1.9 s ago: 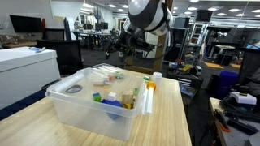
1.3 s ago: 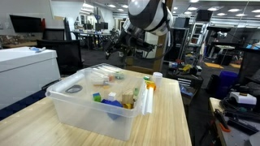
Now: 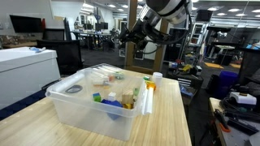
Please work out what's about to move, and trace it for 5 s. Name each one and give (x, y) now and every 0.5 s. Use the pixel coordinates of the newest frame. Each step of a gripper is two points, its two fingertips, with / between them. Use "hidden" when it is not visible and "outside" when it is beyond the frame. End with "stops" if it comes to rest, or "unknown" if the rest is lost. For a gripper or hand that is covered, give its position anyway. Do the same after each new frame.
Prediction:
robot gripper: (119, 48)/(134, 53) (141, 61)/(155, 65) (147, 66)/(161, 68) (148, 72)/(162, 72) (148, 78)/(163, 77) (145, 82)/(159, 81) (146, 85)/(160, 85) (147, 87)/(161, 89) (148, 89)/(161, 91) (148, 89)/(159, 91) (148, 88)/(158, 92)

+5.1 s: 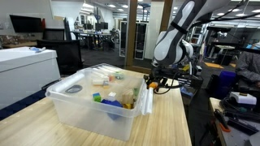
clear plastic bin: (97, 101) (97, 101) (97, 101) (97, 101) (97, 101) (97, 102) (95, 103) (97, 102) (102, 102) (104, 102) (104, 102)
yellow block: (148, 85) (149, 85) (147, 77) (144, 67) (140, 66) (137, 78) (133, 80) (126, 82) (119, 92) (114, 98) (114, 98)
white block: (112, 97) (112, 97) (112, 97) (112, 97) (112, 97) (112, 97) (110, 97) (111, 97) (108, 97) (105, 97) (105, 97)
robot gripper: (148, 88)/(157, 92) (148, 87)/(153, 88) (144, 78)/(151, 79) (141, 67)/(148, 70) (137, 65)/(145, 69) (135, 79)/(144, 80) (132, 82)/(141, 82) (125, 84)/(134, 83) (122, 90)/(133, 86) (124, 84)/(137, 80) (130, 68)/(145, 69)

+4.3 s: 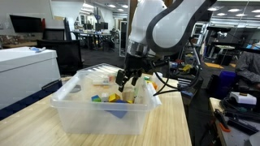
robot gripper: (121, 91)/(133, 85) (127, 75)/(141, 74) (133, 60)/(149, 63) (138, 52)/(155, 57) (141, 60)/(158, 63) (144, 69)/(161, 70) (144, 74)/(159, 74) (142, 76)/(157, 77) (141, 78)/(155, 79) (138, 80)/(153, 80) (135, 81)/(150, 80)

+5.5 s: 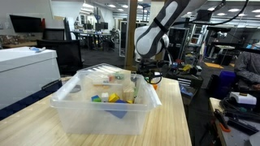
green and yellow block: (138, 89) (138, 89) (138, 89) (139, 87) (139, 86) (139, 75) (140, 60) (140, 62) (140, 70) (139, 74) (138, 79)
orange block: (153, 86) (153, 86) (153, 87) (158, 88) (163, 92) stops
robot gripper: (135, 85)/(150, 84) (135, 86)/(149, 84) (135, 87)/(148, 85) (136, 88)/(145, 87) (136, 87)/(144, 86) (136, 76)/(143, 76) (137, 62)/(144, 61) (137, 64)/(144, 64) (136, 73)/(144, 72) (136, 78)/(143, 76) (133, 80)/(142, 77)

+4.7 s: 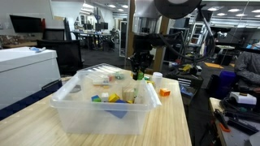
green and yellow block: (139, 75) (137, 81) (136, 86) (136, 89) stops
robot gripper: (135, 80)/(143, 78) (131, 80)/(141, 76) (128, 81)/(140, 75) (127, 74)/(142, 69) (131, 60)/(146, 59) (137, 58)/(151, 58) (141, 59)/(155, 60) (142, 65)/(157, 64) (146, 67)/(160, 67) (151, 70)/(165, 69) (155, 73)/(168, 72)

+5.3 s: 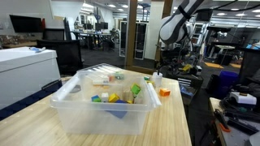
white mug: (157, 79) (157, 79) (157, 79) (157, 79) (156, 78) (155, 78) (155, 77) (155, 77) (155, 77) (156, 77) (150, 62)
robot gripper: (158, 75)/(171, 74) (157, 75)/(169, 74) (155, 74)/(167, 74) (153, 73)/(166, 73) (150, 71)/(163, 71) (146, 68)/(159, 69) (145, 68)/(158, 69) (146, 71)/(160, 72) (148, 75)/(159, 74) (150, 77)/(156, 75) (147, 57)/(153, 58)

